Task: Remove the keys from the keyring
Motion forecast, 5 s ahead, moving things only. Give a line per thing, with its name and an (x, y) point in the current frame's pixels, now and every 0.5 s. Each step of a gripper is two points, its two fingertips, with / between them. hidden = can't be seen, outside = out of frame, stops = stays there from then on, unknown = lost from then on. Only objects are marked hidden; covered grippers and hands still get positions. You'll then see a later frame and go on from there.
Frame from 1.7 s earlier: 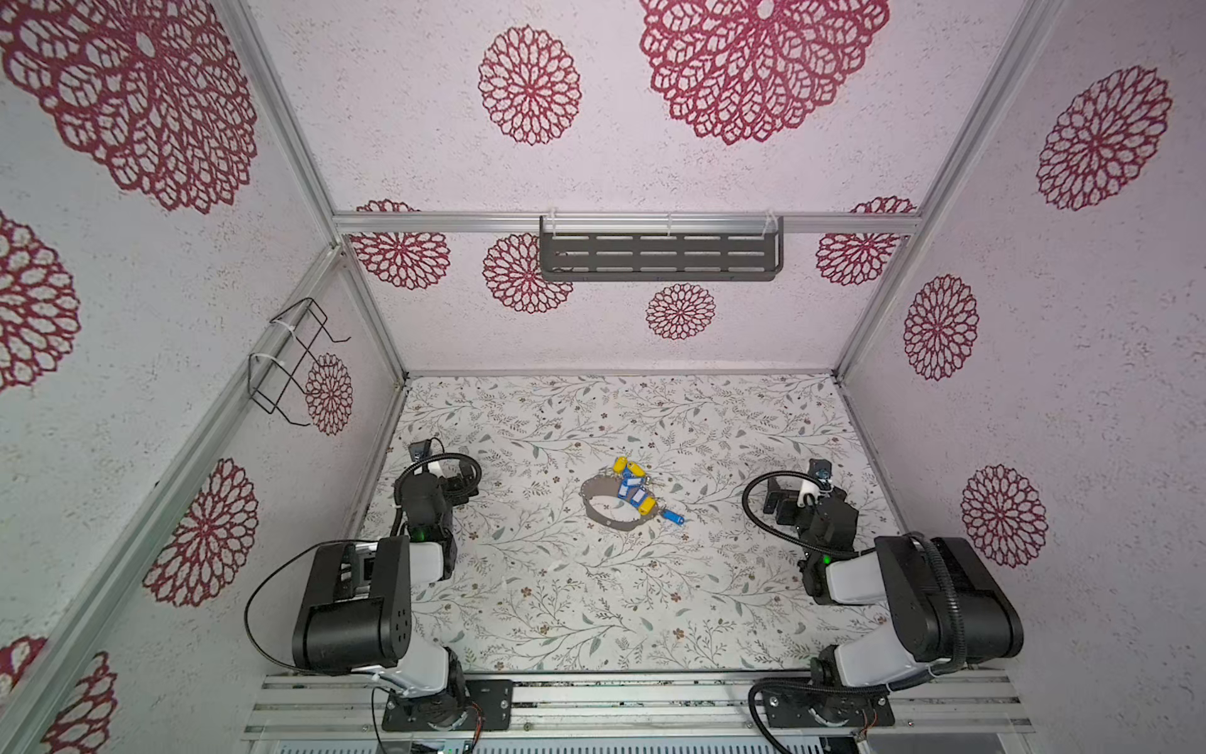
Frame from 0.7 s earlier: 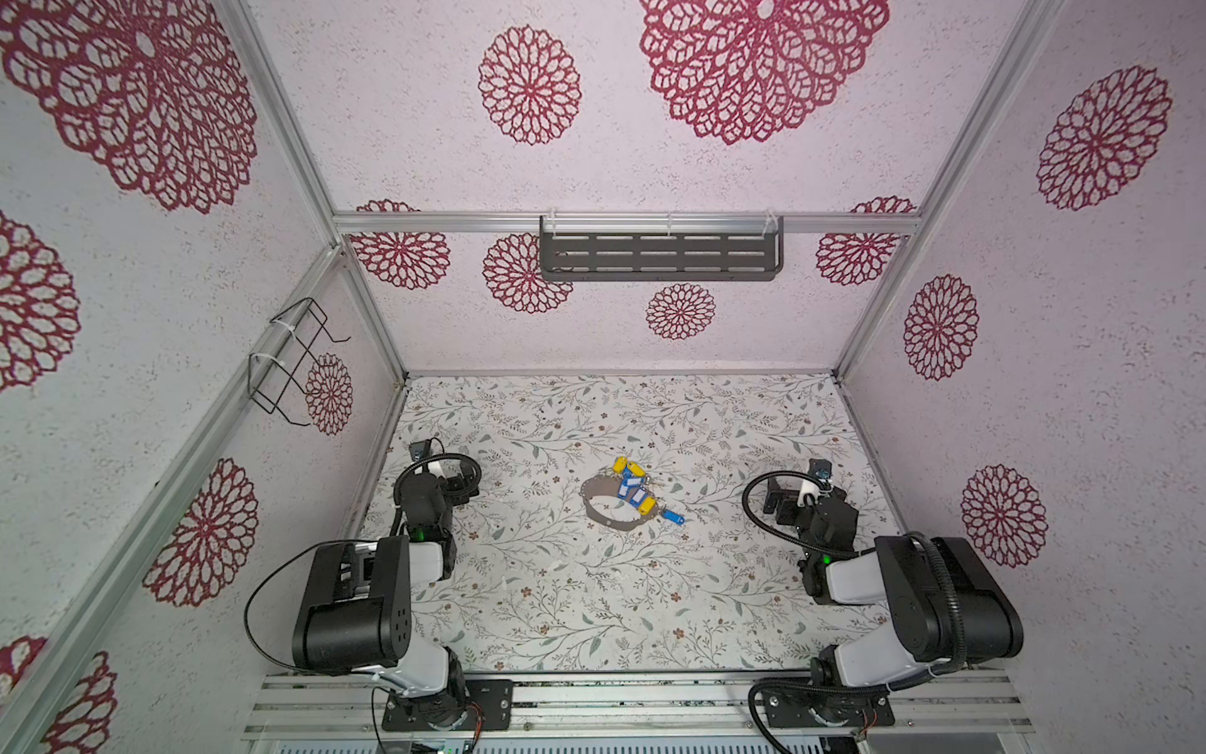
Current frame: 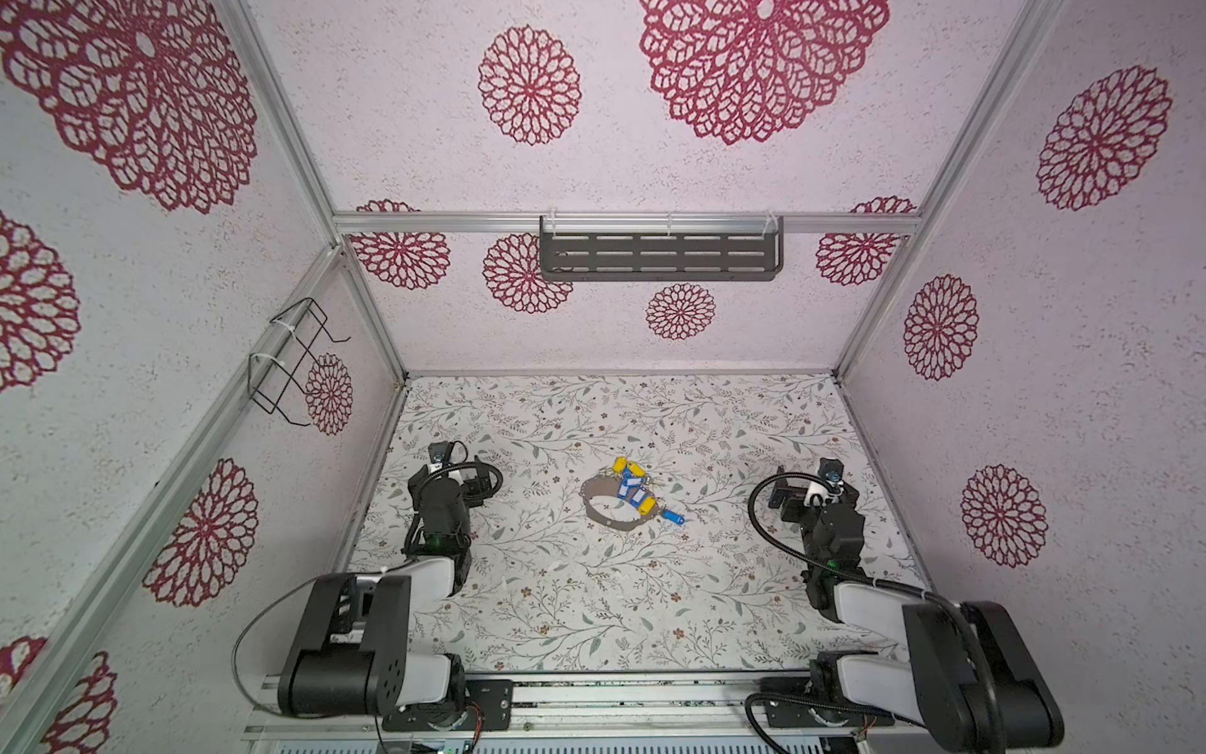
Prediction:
robot's left gripper: (427, 468)/(475, 459) (422, 462)/(468, 439) (482, 476)/(521, 455) (561, 484)/(605, 484) (578, 456)/(624, 461) (598, 482)/(620, 489) (623, 495)/(640, 505) (640, 507)/(652, 515) (644, 507)/(654, 516) (644, 507)/(658, 518) (648, 515)/(659, 525)
robot's right gripper: (781, 470)/(831, 475) (801, 456)/(841, 482) (765, 468)/(810, 487) (721, 486)/(764, 495) (715, 478)/(756, 485) (724, 490)/(764, 498) (728, 482)/(758, 488) stops

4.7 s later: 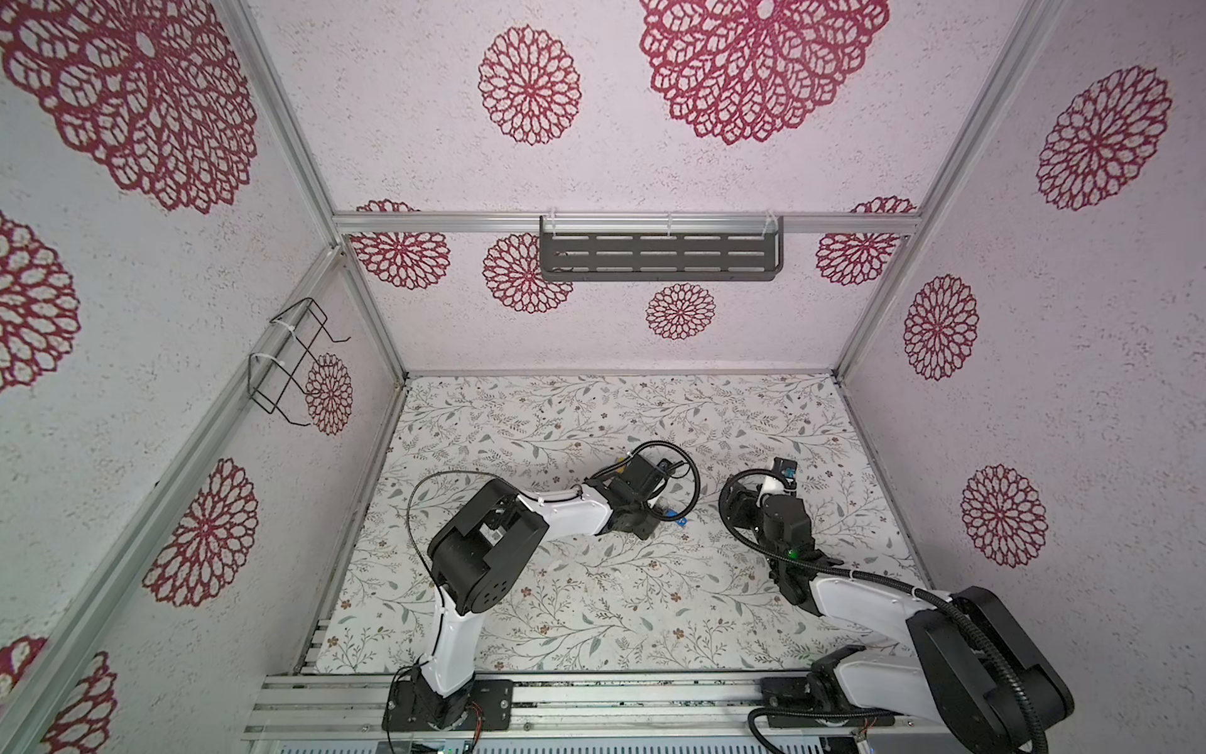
metal keyring with blue and yellow tagged keys: (626, 498) (626, 498) (626, 498) (626, 498) (626, 498) (620, 495) (646, 500) (658, 491) (645, 470) stops
robot's left gripper: (643, 509)/(656, 520) (649, 515)/(659, 525) (647, 511)/(656, 520) (652, 506)/(661, 515) (652, 506)/(664, 517) (655, 508)/(656, 509) (644, 472)/(645, 472) (641, 446)/(641, 447) (632, 435)/(633, 435) (644, 434)/(645, 435) (651, 443)/(651, 443)
robot's right gripper: (729, 481)/(759, 487) (729, 481)/(759, 487) (728, 482)/(758, 487) (727, 482)/(757, 487) (728, 479)/(758, 485) (729, 478)/(759, 484) (738, 475)/(766, 480) (704, 443)/(724, 445) (656, 463)/(674, 462) (649, 463)/(670, 459) (682, 429)/(701, 427)

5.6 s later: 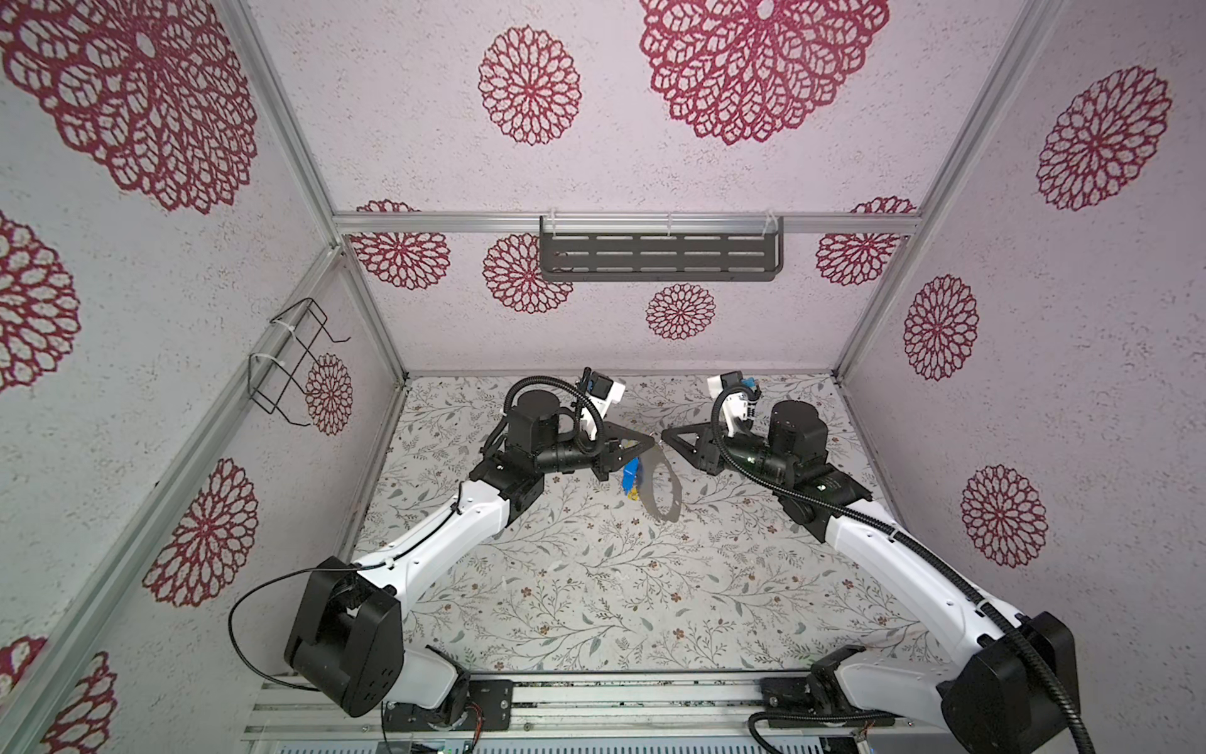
metal keyring with blue and yellow tagged keys: (652, 483) (671, 483) (654, 469) (656, 470) (657, 471) (652, 465) (646, 458) stops
robot's left gripper: (652, 441)/(652, 442) (652, 441)/(652, 442) (655, 439)/(655, 439) (648, 428)/(656, 434) (597, 407)/(609, 404) (623, 401)/(625, 399) (637, 410)/(639, 409) (645, 414)/(646, 413) stops

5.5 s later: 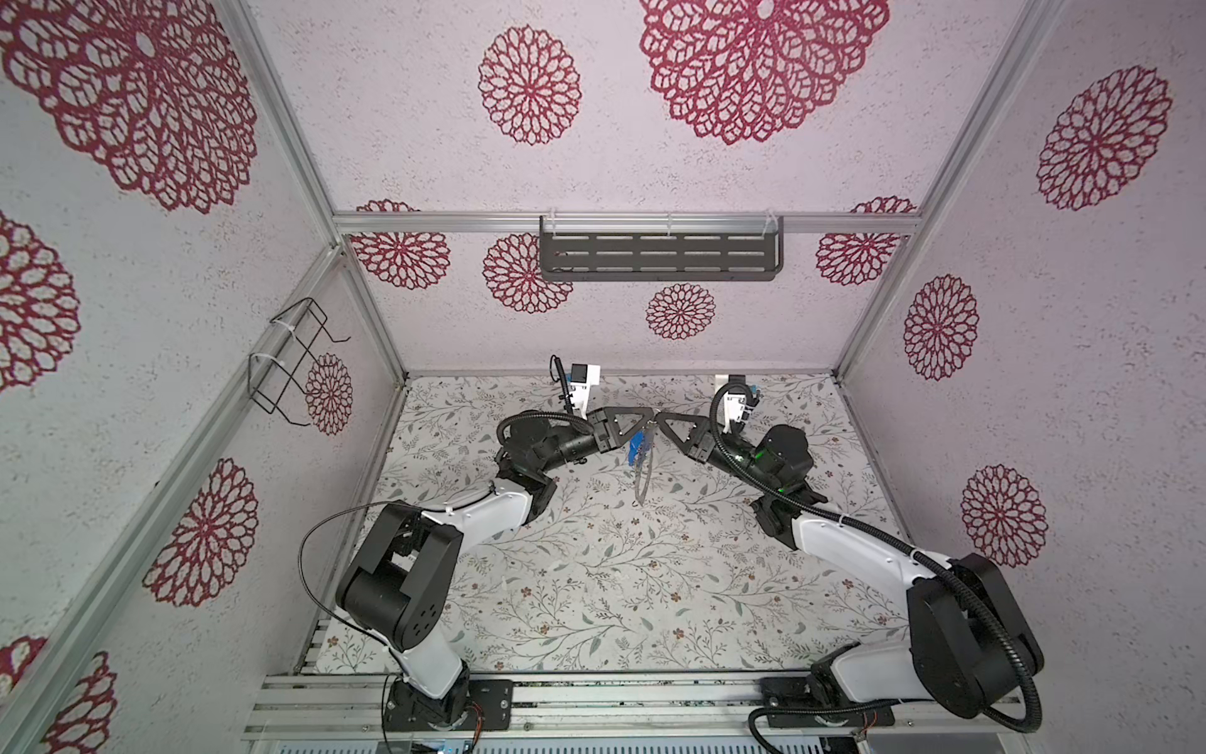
metal keyring with blue and yellow tagged keys: (641, 458) (644, 462) (646, 467) (649, 466) (648, 461) (647, 461) (656, 469) (658, 475) (655, 478) stops
robot's left gripper: (653, 415)/(654, 415) (653, 419)/(653, 419) (656, 427)/(657, 427) (658, 425)/(659, 425) (659, 425)/(659, 425) (660, 425)/(660, 425) (660, 429)/(660, 429) (664, 442)/(665, 442) stops
robot's right gripper: (656, 417)/(656, 417) (656, 421)/(656, 421) (679, 435)/(686, 434) (662, 458)/(673, 455) (655, 447)/(669, 441) (655, 445)/(663, 442) (670, 447)/(671, 447) (677, 457)/(679, 456) (675, 455)/(677, 454) (670, 453)/(672, 452) (663, 451)/(664, 450)

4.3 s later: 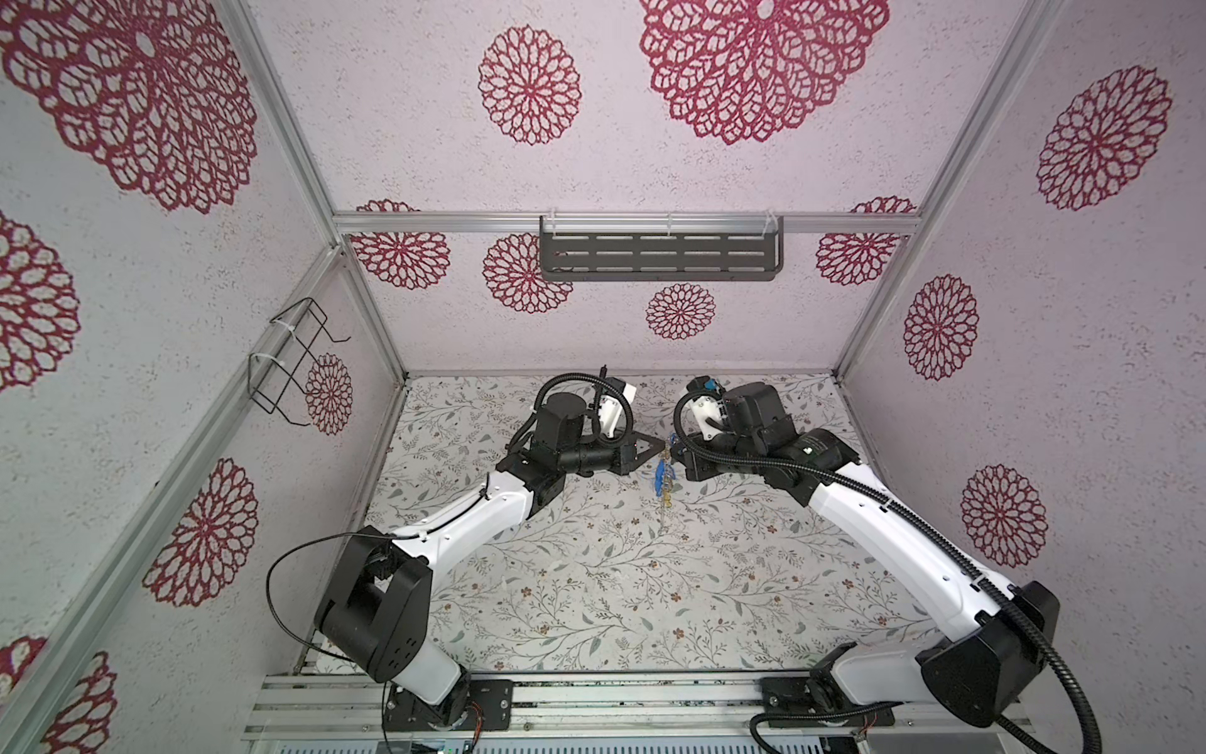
metal keyring with blue and yellow tagged keys: (663, 481) (659, 485) (648, 488) (652, 496) (644, 498) (655, 493) (658, 496) (649, 495) stops
robot's left gripper: (663, 447)/(664, 447) (661, 451)/(662, 452) (653, 449)/(654, 449) (647, 459)/(648, 459) (643, 463)/(644, 464) (647, 458)/(648, 459) (658, 458)/(658, 458) stops
robot's right gripper: (673, 452)/(675, 451) (666, 454)/(667, 453) (657, 452)/(658, 451) (653, 459)/(656, 459) (653, 468)/(656, 468) (655, 470)/(670, 469) (675, 448)/(679, 447) (661, 458)/(666, 455) stops

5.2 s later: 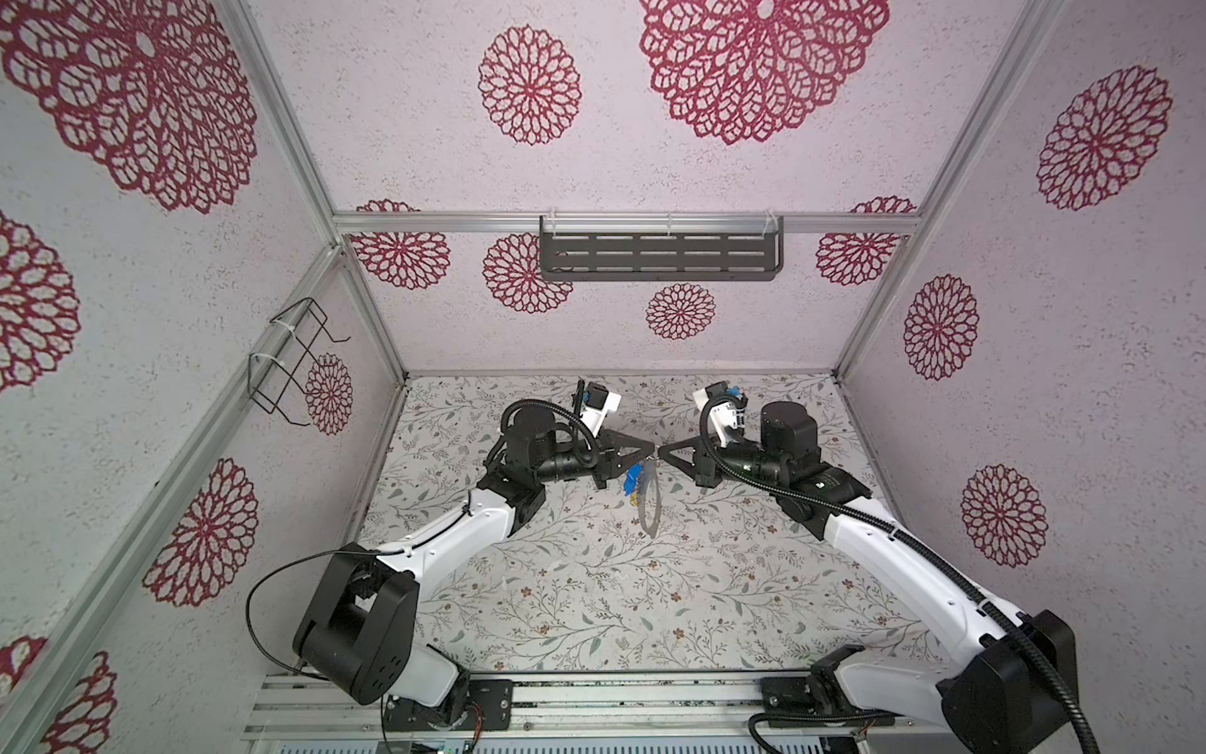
robot's left gripper: (654, 450)/(654, 450) (652, 448)/(652, 449) (651, 443)/(651, 444) (637, 426)/(646, 434) (630, 422)/(635, 424) (636, 425)/(637, 426) (638, 433)/(640, 433) stops

